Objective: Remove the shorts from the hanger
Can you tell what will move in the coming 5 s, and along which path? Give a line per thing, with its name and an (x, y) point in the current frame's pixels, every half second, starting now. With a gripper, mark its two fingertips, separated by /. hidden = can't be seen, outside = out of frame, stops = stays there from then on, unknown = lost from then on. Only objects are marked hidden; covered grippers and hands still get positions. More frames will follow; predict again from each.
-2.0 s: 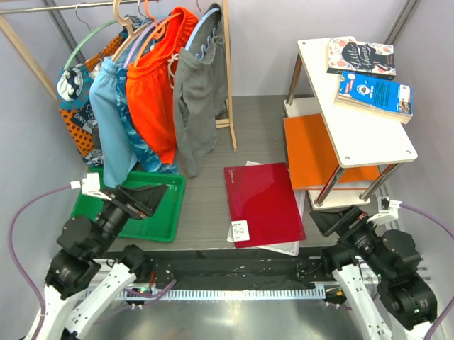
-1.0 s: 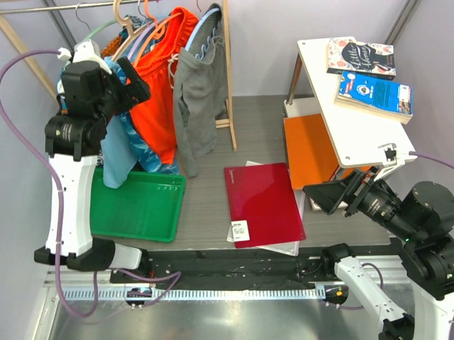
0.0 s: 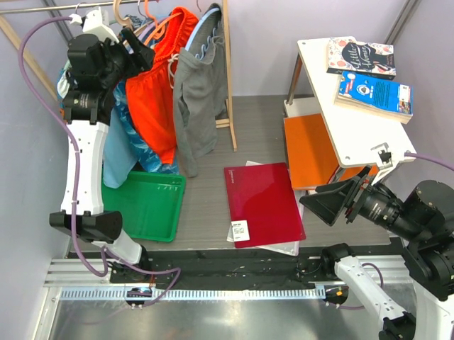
orange shorts: (157, 81) (163, 80) (166, 80) (166, 78) (166, 76) (160, 81) (148, 124) (151, 162) (157, 177) (160, 182) (164, 186)
orange plastic hanger: (157, 34) (160, 32) (162, 31) (162, 26) (161, 27) (147, 32) (124, 72) (134, 118) (154, 136) (163, 141) (169, 144)
grey shorts on blue hanger: (199, 92) (199, 92) (199, 92) (199, 92) (199, 92) (199, 92) (199, 92) (199, 92) (202, 92) (206, 92) (209, 92)
robot's left gripper: (134, 57)/(153, 51) (151, 54)/(156, 52) (157, 51)/(157, 51) (159, 44)/(159, 44) (158, 48)/(158, 48) (140, 60)/(140, 60) (126, 108)/(126, 108) (130, 146)/(131, 146) (147, 163)/(147, 162) (154, 165)/(154, 165) (156, 170)/(156, 170)
robot's right gripper: (301, 196)/(316, 187) (300, 197)/(314, 187) (300, 199)/(315, 189) (299, 198)/(314, 189) (295, 196)/(311, 188) (295, 192)/(311, 186) (272, 176)/(286, 175) (239, 171)/(253, 164) (192, 158)/(208, 143) (162, 141)/(174, 129) (157, 141)/(164, 134)

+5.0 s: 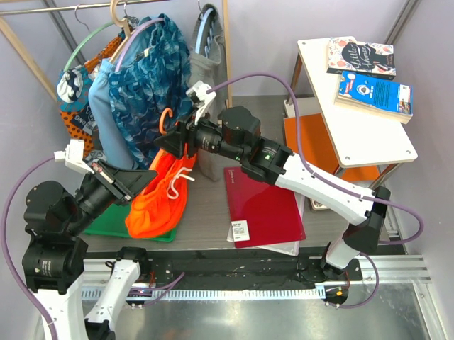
orange shorts: (163, 186) (170, 186) (183, 181) (190, 180) (190, 181) (190, 182) (200, 178) (206, 179) (195, 185) (158, 158) (131, 162)
orange plastic hanger: (169, 144) (180, 144) (195, 141) (201, 141) (202, 141) (204, 142) (226, 138) (228, 137) (208, 145) (294, 150) (277, 145)
grey shorts on blue hanger: (209, 92) (213, 89) (218, 85) (219, 84) (219, 84) (219, 84) (220, 85) stops
robot's left gripper: (156, 170)/(156, 170) (132, 166)/(143, 163) (147, 170)/(157, 165) (151, 165)/(160, 161) (154, 168)/(163, 165) (159, 166)/(159, 166) (148, 170)/(148, 170) (153, 170)/(153, 170) (163, 152)/(163, 152) (105, 104)/(105, 104) (71, 77)/(71, 77)
robot's right gripper: (156, 142)/(164, 134) (173, 137)/(174, 136) (205, 123)/(206, 123) (204, 126)/(205, 126) (204, 127)/(205, 126) (207, 127)/(208, 127) (249, 118)/(250, 118) (257, 121)/(257, 121) (201, 124)/(202, 124) (314, 109)/(314, 109) (294, 116)/(294, 116)

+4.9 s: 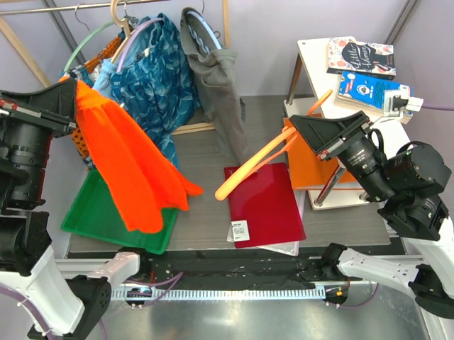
orange shorts: (131, 161) (126, 169) (134, 181) (133, 201) (138, 214) stops
orange plastic hanger: (277, 145) (278, 147) (269, 150) (256, 154) (248, 160) (245, 162) (243, 164) (240, 177) (243, 195) stops
robot's left gripper: (73, 76)/(73, 76) (57, 75)/(57, 75) (95, 107)/(95, 107) (88, 178)/(88, 178) (121, 186)/(121, 186) (148, 199)/(148, 199) (142, 212)/(156, 192) (159, 171)/(170, 160) (195, 183)/(207, 185) (195, 192)/(210, 200) (203, 202)/(209, 206)
robot's right gripper: (294, 116)/(294, 116) (295, 117)/(296, 117) (284, 122)/(284, 122) (273, 126)/(274, 126) (263, 132)/(264, 132) (260, 136)/(260, 136) (257, 139)/(258, 139) (254, 149)/(255, 149) (249, 177)/(249, 177) (249, 173)/(250, 173) (247, 171)/(248, 171)

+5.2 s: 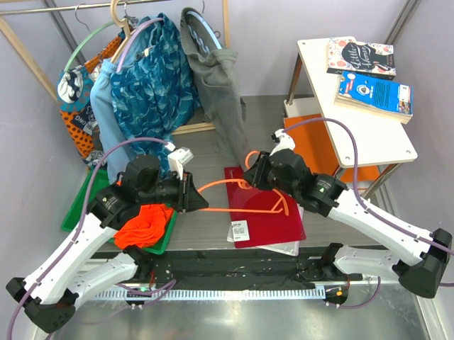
orange plastic hanger: (243, 193) (205, 170) (150, 138) (130, 89) (144, 54) (140, 39) (147, 37) (143, 42) (139, 46) (145, 43) (144, 41)
robot's left gripper: (206, 202)/(207, 203) (177, 194)/(179, 195) (126, 185)/(129, 185) (122, 137)/(125, 136) (143, 98)/(146, 97) (141, 81)/(144, 80) (151, 77)/(154, 76) (138, 89)/(141, 88) (144, 91)/(147, 90) (150, 88)/(152, 87) (145, 87)/(148, 86)
robot's right gripper: (245, 175)/(251, 176) (253, 174)/(276, 177) (262, 192)/(282, 191) (271, 192)/(288, 191) (282, 193)/(297, 193) (293, 190)/(308, 190) stops

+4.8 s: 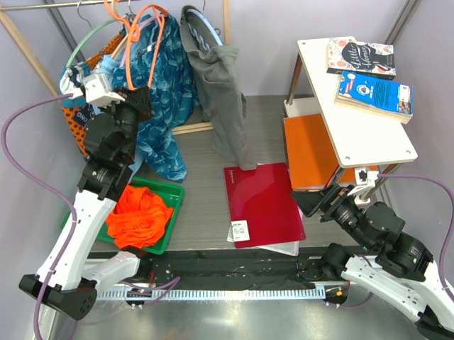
orange plastic hanger: (140, 40) (153, 41) (159, 41) (156, 32) (159, 31) (164, 34) (162, 41) (156, 44) stops
robot's left gripper: (143, 87)/(145, 86) (154, 84)/(156, 83) (159, 82)/(162, 81) (154, 74)/(156, 73) (161, 73)/(164, 73) (164, 74)/(167, 74) (155, 83)/(171, 79) (162, 133)/(182, 131) (209, 207)/(220, 205) (207, 233)/(211, 230) (206, 233)/(210, 232)
robot's right gripper: (291, 192)/(307, 193) (291, 192)/(307, 193) (291, 192)/(307, 193) (291, 192)/(307, 193) (291, 192)/(307, 193) (288, 191)/(305, 193) (284, 192)/(301, 194) (278, 192)/(295, 193) (268, 199)/(283, 203) (269, 210)/(280, 216) (264, 209)/(273, 215)

